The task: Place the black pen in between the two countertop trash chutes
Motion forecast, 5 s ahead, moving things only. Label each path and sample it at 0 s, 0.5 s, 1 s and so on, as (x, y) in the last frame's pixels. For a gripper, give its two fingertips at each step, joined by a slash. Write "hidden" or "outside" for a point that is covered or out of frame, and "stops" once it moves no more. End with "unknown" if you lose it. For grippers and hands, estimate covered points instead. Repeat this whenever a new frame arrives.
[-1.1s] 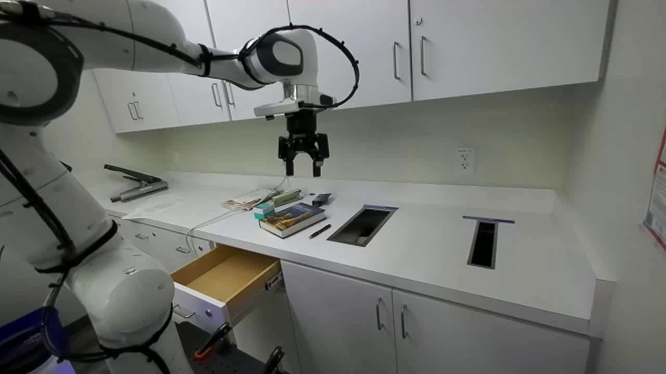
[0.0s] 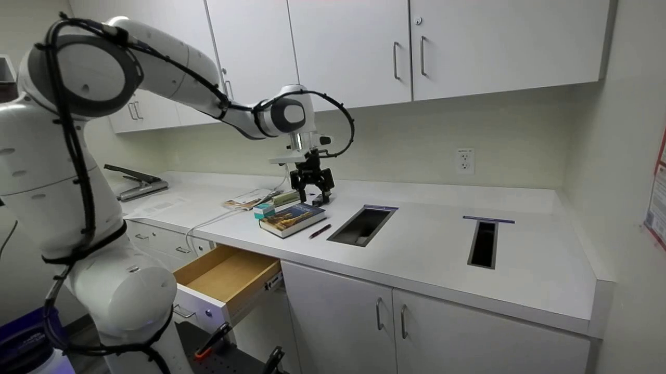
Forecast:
black pen: (321, 231) (321, 231) (321, 231) (321, 231) (321, 231) (321, 231) (321, 231) (321, 231) (322, 231) (341, 214) (362, 213)
gripper: (326, 203)/(304, 202) (325, 207)/(303, 206) (324, 216)/(305, 213) (328, 221)/(310, 218) (331, 221)/(313, 218) (333, 224)/(315, 222) (334, 233)/(317, 230) (330, 229)/(323, 228) (328, 228)/(325, 227) (349, 212)/(346, 211) (370, 211)/(367, 210)

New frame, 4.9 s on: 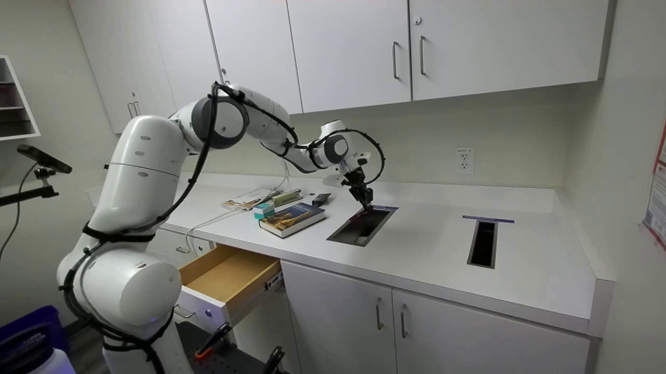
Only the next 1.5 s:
black pen: (361, 213) (367, 212) (404, 220) (409, 226)
gripper: (370, 210)/(368, 210) (376, 209)/(374, 208) (414, 218)/(413, 217) (421, 230)/(421, 227)

